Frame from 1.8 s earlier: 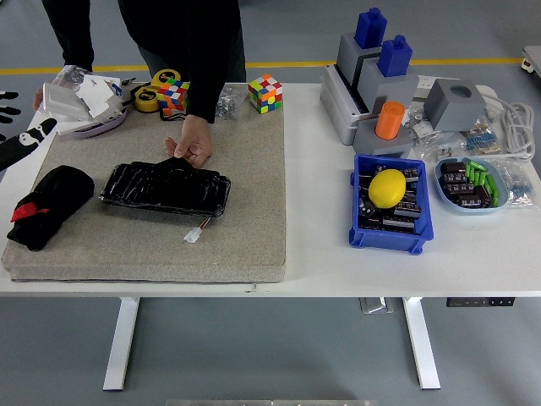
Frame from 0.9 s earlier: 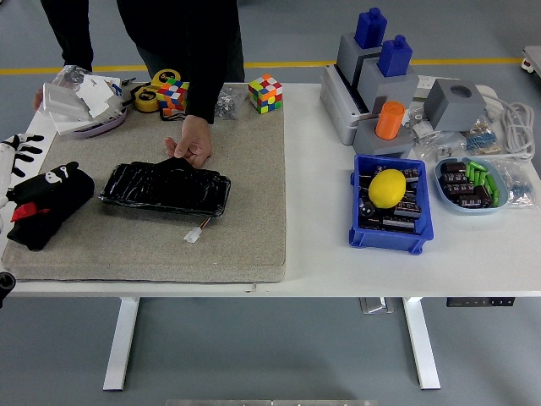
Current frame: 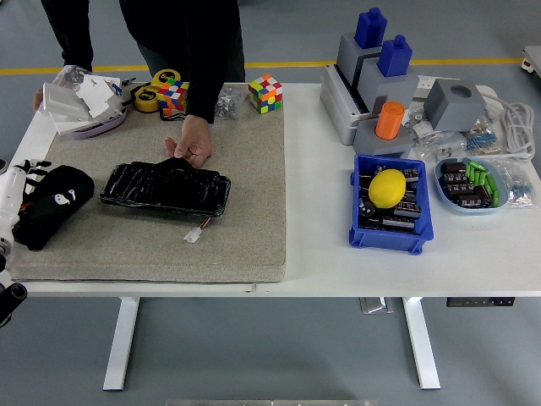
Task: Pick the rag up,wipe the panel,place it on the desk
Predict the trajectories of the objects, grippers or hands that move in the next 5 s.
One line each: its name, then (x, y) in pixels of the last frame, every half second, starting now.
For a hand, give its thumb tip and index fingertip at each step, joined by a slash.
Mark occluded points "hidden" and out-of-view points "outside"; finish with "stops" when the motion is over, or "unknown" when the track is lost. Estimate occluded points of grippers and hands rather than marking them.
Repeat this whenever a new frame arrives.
black rag with red tag: (51, 206) (51, 206) (51, 206) (52, 207) (53, 209) (52, 211) (49, 211) (46, 203) (53, 190) (70, 183) (85, 185)
white and black robot hand: (85, 194)/(51, 164) (85, 200)/(54, 173) (85, 204)/(56, 173) (83, 206)/(57, 174) (80, 209)/(57, 176) (78, 209)/(54, 178) (74, 205)/(51, 177) (71, 195)/(49, 167) (77, 181)/(55, 152) (94, 175)/(74, 144) (109, 177)/(89, 146)

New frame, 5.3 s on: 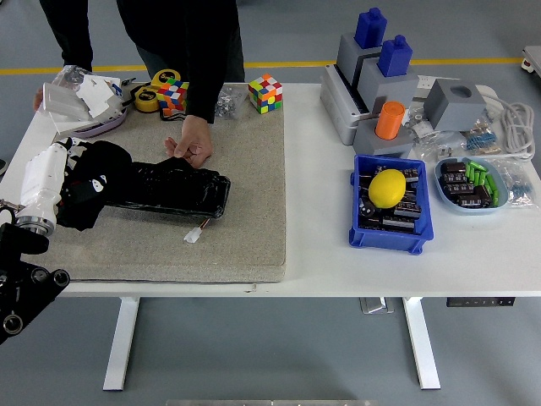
black rag with red tag: (92, 184) (117, 186) (148, 191) (174, 195) (190, 196) (184, 195) (169, 194) (155, 193) (133, 189) (107, 185) (100, 185)
white and black robot hand: (116, 177)/(96, 145) (142, 181)/(123, 146) (173, 188)/(157, 151) (201, 195)/(187, 155) (216, 197)/(204, 156) (210, 195)/(198, 154) (196, 192)/(182, 154) (181, 190)/(167, 153) (158, 186)/(142, 151) (131, 179)/(114, 147) (124, 179)/(106, 147)

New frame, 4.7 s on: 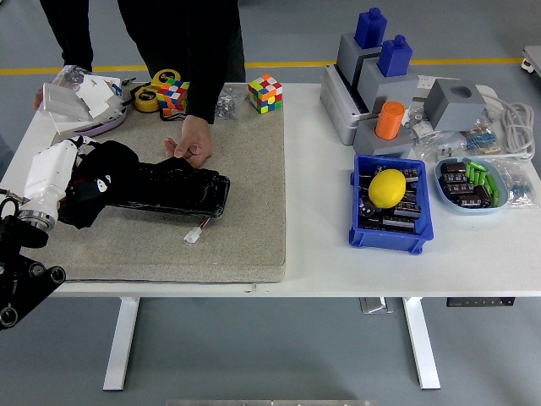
black rag with red tag: (96, 183) (102, 186) (130, 190) (158, 195) (182, 199) (176, 199) (159, 196) (131, 189) (105, 183) (105, 183) (135, 189)
white and black robot hand: (121, 177)/(103, 145) (126, 180)/(108, 148) (156, 188)/(139, 152) (184, 194)/(171, 155) (208, 201)/(198, 161) (202, 200)/(191, 161) (185, 195)/(172, 157) (156, 186)/(141, 151) (130, 178)/(113, 145) (128, 178)/(111, 145) (160, 185)/(145, 150)

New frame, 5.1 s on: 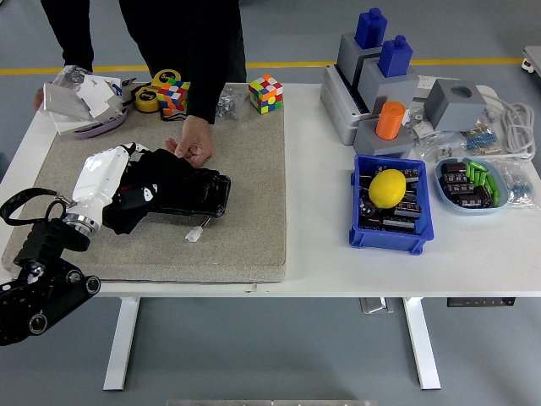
black rag with red tag: (141, 190) (167, 196) (187, 200) (167, 196) (141, 193) (118, 192) (88, 188) (57, 185) (43, 189) (47, 194) (50, 201)
white and black robot hand: (167, 187)/(152, 151) (194, 195)/(181, 156) (213, 204)/(203, 164) (194, 195)/(182, 157) (167, 190)/(153, 155) (143, 188)/(127, 154) (111, 182)/(94, 151) (80, 177)/(61, 146) (67, 181)/(47, 151) (70, 187)/(50, 157) (72, 194)/(51, 166)

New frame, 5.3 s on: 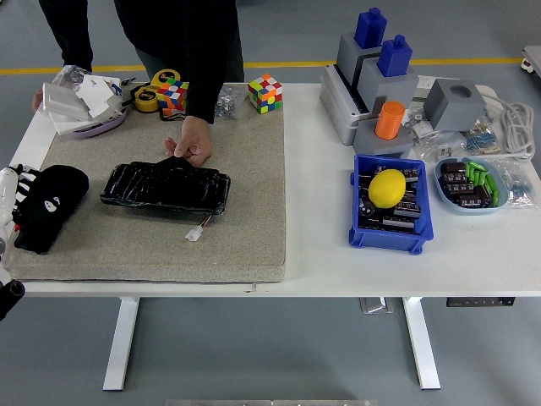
white and black robot hand: (70, 199)/(46, 174) (77, 192)/(43, 162) (65, 148)/(30, 130) (45, 91)/(8, 75) (35, 42)/(1, 28) outside outside outside outside outside outside
human hand on the left: (57, 103)/(36, 110) (57, 103)/(36, 110) (57, 103)/(36, 110) (57, 103)/(36, 110) (57, 103)/(36, 110) (57, 103)/(36, 110) (57, 103)/(36, 110) (91, 77)/(78, 84) (142, 38)/(140, 46) outside outside

